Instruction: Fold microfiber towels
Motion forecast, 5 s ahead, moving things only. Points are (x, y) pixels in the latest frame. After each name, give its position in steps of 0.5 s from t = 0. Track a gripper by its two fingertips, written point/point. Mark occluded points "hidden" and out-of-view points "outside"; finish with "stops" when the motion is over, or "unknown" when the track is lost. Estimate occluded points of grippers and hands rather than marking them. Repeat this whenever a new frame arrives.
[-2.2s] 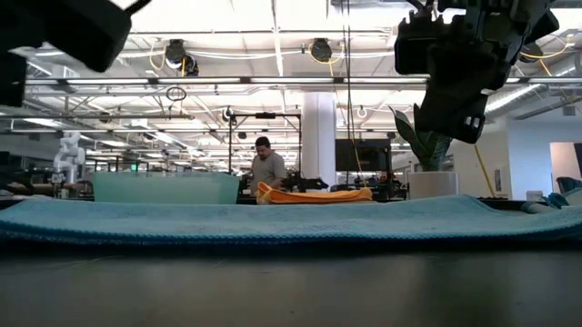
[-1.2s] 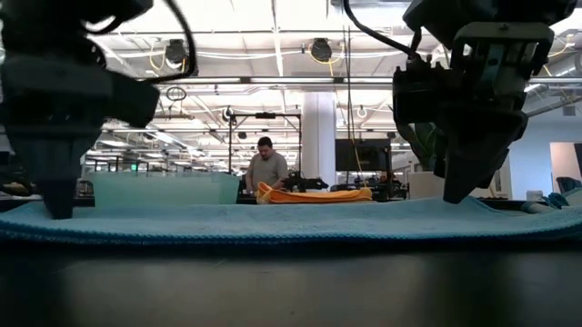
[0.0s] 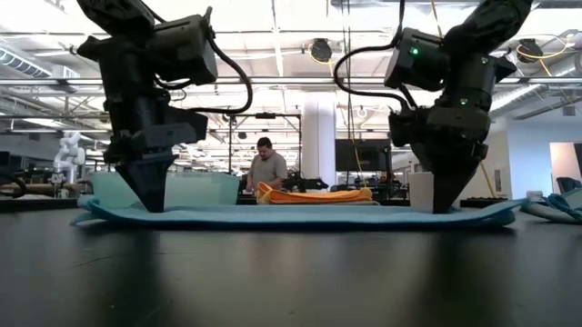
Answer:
blue microfiber towel: (298, 215) (294, 215) (294, 215) (294, 215) (293, 215) (292, 215) (305, 215) (309, 215) (312, 212) (314, 205) (317, 198)
robot's left gripper: (151, 219)/(152, 219) (191, 148)/(191, 148) (193, 141)/(196, 138) (171, 149)/(175, 147) (172, 149)/(176, 146) (172, 149)/(177, 146) (170, 149)/(175, 146) (170, 151)/(174, 148) (148, 173)/(150, 171) (161, 169)/(163, 167) (158, 134)/(160, 134)
robot's right gripper: (440, 215)/(440, 215) (419, 160)/(419, 161) (423, 156)/(427, 168) (431, 171)/(434, 180) (441, 206)/(442, 214) (423, 204)/(425, 214) (440, 213)/(440, 214) (441, 212)/(441, 212) (445, 205)/(445, 205) (445, 203)/(445, 203) (396, 166)/(396, 166)

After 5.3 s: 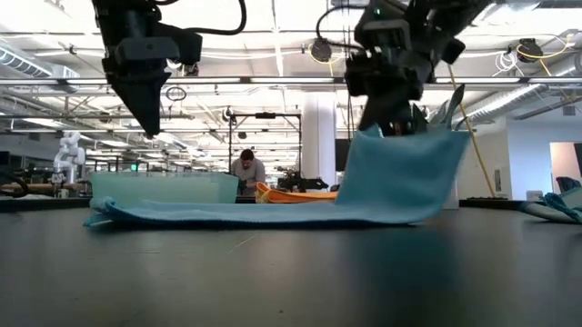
blue microfiber towel: (318, 194) (282, 189) (234, 186) (203, 188) (196, 197) (196, 205) (196, 208) (196, 208) (196, 208) (200, 207) (206, 207)
robot's left gripper: (153, 136)/(155, 136) (153, 136)/(155, 136) (139, 131)/(141, 130) (100, 106)/(102, 105) (106, 106)/(108, 105) (122, 118)/(131, 114) (114, 158)/(126, 149) (114, 189)/(126, 181) (114, 197)/(126, 190) (108, 202)/(120, 196) (116, 214)/(128, 208)
robot's right gripper: (363, 131)/(363, 131) (311, 98)/(311, 98) (206, 74)/(206, 74) (174, 130)/(174, 130) (169, 121)/(176, 144) (216, 31)/(220, 59) outside/(288, 18) (300, 28)/(302, 51) stops

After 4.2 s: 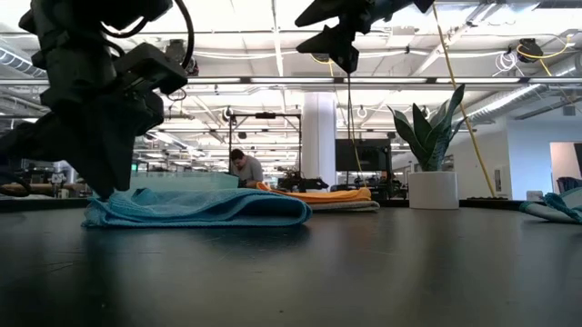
blue microfiber towel: (196, 208) (202, 207) (209, 206) (215, 205) (201, 207) (188, 209) (183, 210) (184, 210) (207, 210) (224, 210) (240, 209)
robot's left gripper: (108, 198)/(121, 191) (116, 200)/(128, 194) (132, 221)/(144, 215) (158, 176)/(159, 175) (101, 175)/(102, 174) (86, 186)/(95, 180) (33, 186)/(44, 182) (148, 127)/(158, 120) (167, 118)/(176, 111) (170, 117)/(179, 111) (174, 118)/(182, 112)
robot's right gripper: (297, 25)/(299, 48) (297, 25)/(299, 48) (297, 25)/(299, 48) (297, 25)/(299, 48) (297, 25)/(299, 48) (303, 32)/(305, 55) (295, 104)/(298, 119) (259, 177)/(259, 177) (299, 224)/(299, 224) (308, 169)/(308, 169) (308, 172)/(317, 181)

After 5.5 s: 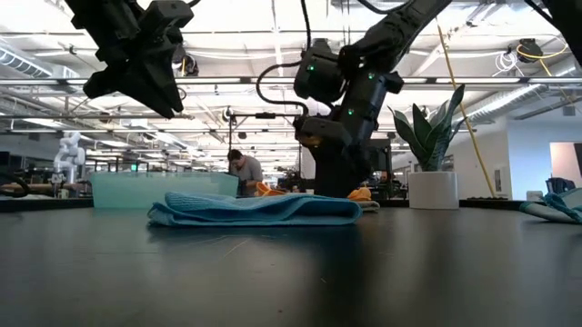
blue microfiber towel: (256, 209) (256, 209) (258, 203) (263, 194) (270, 185) (288, 178) (309, 171) (322, 184) stops
robot's left gripper: (174, 119)/(182, 113) (174, 119)/(182, 113) (174, 119)/(182, 113) (174, 119)/(182, 113) (175, 118)/(182, 113) (175, 118)/(182, 113) (175, 118)/(182, 113) (175, 118)/(182, 113) (177, 119)/(185, 114) (226, 135)/(233, 130) (264, 166)/(271, 159)
robot's right gripper: (318, 205)/(330, 211) (320, 223)/(334, 233) (317, 224)/(319, 226) (301, 168)/(301, 168) (290, 143)/(290, 143) (292, 117)/(292, 117) (329, 136)/(329, 136) (346, 168)/(347, 169) (331, 129)/(339, 137) (323, 79)/(328, 92) (321, 73)/(326, 88)

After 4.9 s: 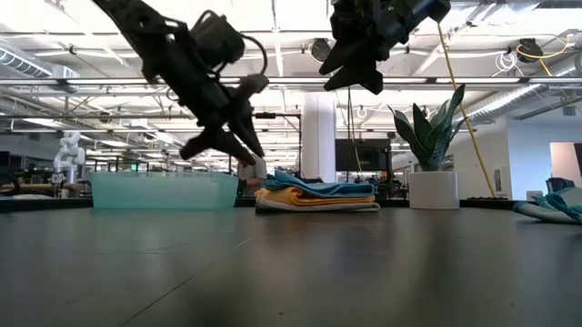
robot's left gripper: (256, 163)/(263, 156) (268, 187)/(275, 180) (274, 177)/(281, 170) (271, 180)/(278, 173) (254, 196)/(262, 190) (272, 179)/(279, 172) (280, 167)/(286, 160) (299, 110)/(304, 101) (226, 70)/(231, 62) (220, 71)/(225, 64) (216, 88)/(222, 83)
robot's right gripper: (321, 74)/(326, 88) (319, 71)/(324, 86) (316, 64)/(321, 80) (318, 56)/(323, 74) (342, 136)/(342, 137) (329, 116)/(329, 117) (328, 133)/(328, 133) (298, 173)/(298, 173) (304, 188)/(304, 188) (308, 186)/(308, 186) (291, 165)/(291, 165)

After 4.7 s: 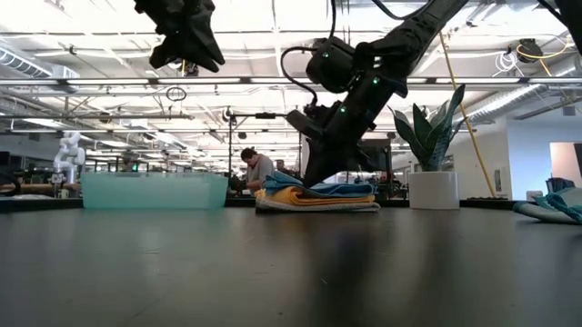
robot's left gripper: (219, 71)/(224, 65) (225, 125)/(231, 121) (266, 169)/(273, 162) (282, 156)/(291, 143) (278, 146)/(278, 148) (270, 158)/(265, 164) (281, 162)/(277, 170) (274, 167)/(269, 175) (278, 168)/(274, 175) (280, 167)/(275, 174) (286, 162)/(281, 170)
robot's right gripper: (307, 186)/(307, 186) (290, 121)/(290, 121) (335, 37)/(335, 37) (360, 39)/(360, 39) (360, 47)/(360, 47) (361, 54)/(361, 54) (361, 54)/(361, 54) (361, 54)/(361, 54) (361, 54)/(361, 54) (359, 52)/(359, 52) (357, 49)/(357, 49)

